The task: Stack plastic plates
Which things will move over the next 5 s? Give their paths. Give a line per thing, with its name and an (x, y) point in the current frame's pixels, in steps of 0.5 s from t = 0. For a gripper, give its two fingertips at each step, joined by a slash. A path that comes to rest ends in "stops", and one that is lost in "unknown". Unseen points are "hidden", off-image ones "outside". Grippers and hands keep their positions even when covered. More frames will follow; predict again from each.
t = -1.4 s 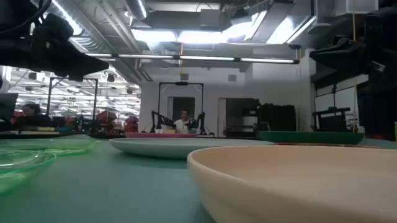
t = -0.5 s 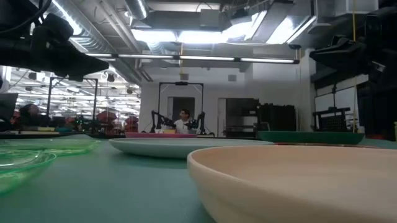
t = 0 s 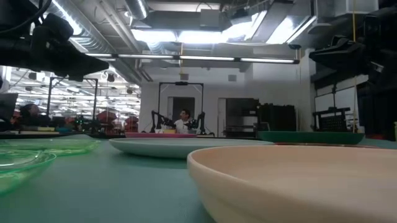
robot's left gripper: (108, 66)/(108, 66) (109, 66)/(108, 66) (110, 65)/(110, 65) (110, 65)/(110, 64) (111, 68)/(111, 64) (109, 73)/(112, 65) (110, 68)/(112, 59) (120, 51)/(121, 42) (154, 40)/(156, 32) (222, 34)/(224, 26) (274, 66)/(276, 59)

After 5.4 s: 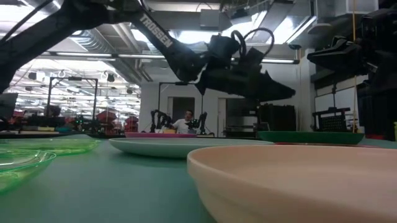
dark green plate: (310, 138) (310, 138) (311, 138) (314, 133) (313, 127) (305, 129) (293, 128) (274, 128) (257, 128) (248, 124) (241, 119)
robot's left gripper: (293, 94)/(296, 92) (291, 116)/(294, 118) (282, 125)/(286, 128) (272, 137)/(275, 141) (273, 137)/(276, 143) (275, 137)/(276, 141) (270, 137)/(271, 139) (270, 138)/(270, 139) (273, 134)/(273, 134) (261, 114)/(261, 114) (247, 96)/(247, 96)

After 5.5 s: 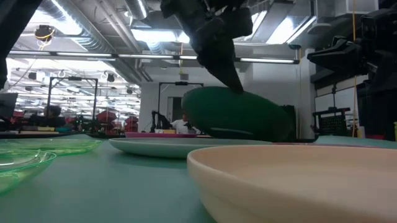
dark green plate: (238, 115) (219, 109) (208, 112) (200, 118) (201, 132) stops
robot's left gripper: (241, 91)/(241, 91) (227, 85)/(227, 85) (218, 83)/(218, 83) (210, 106)/(210, 106) (209, 111)/(210, 110) (213, 62)/(212, 58) (155, 16)/(152, 12) (125, 38)/(121, 34) (124, 54)/(121, 51) (134, 62)/(134, 60) (143, 76)/(144, 75)
robot's right gripper: (314, 57)/(311, 55) (314, 57)/(311, 55) (314, 57)/(311, 55) (314, 57)/(311, 55) (314, 57)/(311, 55) (314, 55)/(311, 54) (310, 51)/(308, 52) (319, 18)/(314, 26) (299, 17)/(295, 25) (264, 30)/(265, 34) (241, 39)/(243, 42)

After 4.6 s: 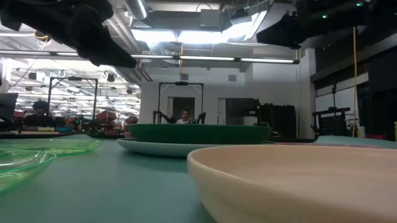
opaque magenta plate: (161, 136) (161, 136) (161, 136) (161, 136) (159, 132) (156, 127) (154, 122) (190, 90) (199, 85) (198, 106) hidden
robot's left gripper: (137, 66)/(137, 64) (143, 78)/(144, 77) (149, 102)/(150, 101) (144, 128)/(144, 129) (139, 142)/(138, 144) (143, 139)/(142, 140) (162, 116)/(162, 116) (196, 70)/(196, 70) (192, 63)/(192, 63) (192, 103)/(192, 103) (190, 117)/(189, 117)
robot's right gripper: (259, 33)/(260, 37) (238, 40)/(240, 43) (235, 41)/(236, 44) (235, 36)/(234, 40) (235, 36)/(234, 40) (235, 36)/(234, 40) (239, 20)/(234, 27) (249, 5)/(240, 14) outside/(256, 5) outside outside

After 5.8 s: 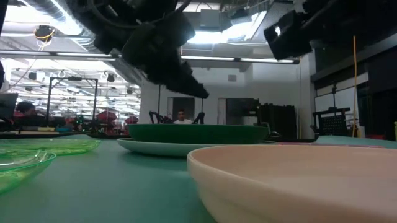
peach plate: (307, 185) (307, 185) (307, 185) (307, 185) (307, 185) (308, 185) (363, 180) (295, 142) (227, 105) (193, 94) (203, 115)
robot's left gripper: (208, 96)/(205, 94) (218, 82)/(216, 79) (218, 82)/(216, 79) (218, 82)/(216, 79) (218, 82)/(216, 79) (218, 85)/(217, 83) (193, 71)/(191, 68) (148, 43)/(144, 38) (134, 39)/(130, 34) stops
robot's right gripper: (301, 32)/(275, 45) (312, 91)/(285, 102) (330, 113)/(298, 123) (333, 122)/(302, 132) (348, 155)/(314, 161) (343, 155)/(318, 162) (324, 152)/(324, 152) (236, 60)/(236, 60) (180, 47)/(180, 47) (195, 83)/(195, 83) (200, 102)/(200, 102)

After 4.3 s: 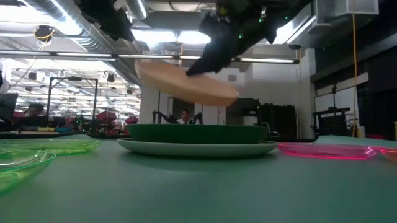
peach plate: (187, 83) (202, 111) (204, 121) hidden hidden hidden hidden hidden hidden hidden hidden
translucent green plate: (47, 147) (47, 147) (47, 147) (47, 147) (47, 144) (48, 140) (48, 136) (48, 135) (48, 136) (47, 141) (45, 147)
robot's left gripper: (134, 39)/(130, 34) (132, 41)/(128, 36) (132, 42)/(128, 37) (130, 43)/(126, 38) (114, 62)/(111, 57) (73, 116)/(71, 115) (43, 141)/(42, 141) (43, 141)/(43, 141) (43, 141)/(43, 141) (47, 140)/(48, 139) (55, 138)/(56, 136)
robot's right gripper: (189, 68)/(189, 68) (198, 94)/(198, 94) (200, 108)/(200, 108) (199, 107)/(199, 107) (198, 102)/(198, 103) (201, 64)/(200, 65) (201, 55)/(199, 56) stops

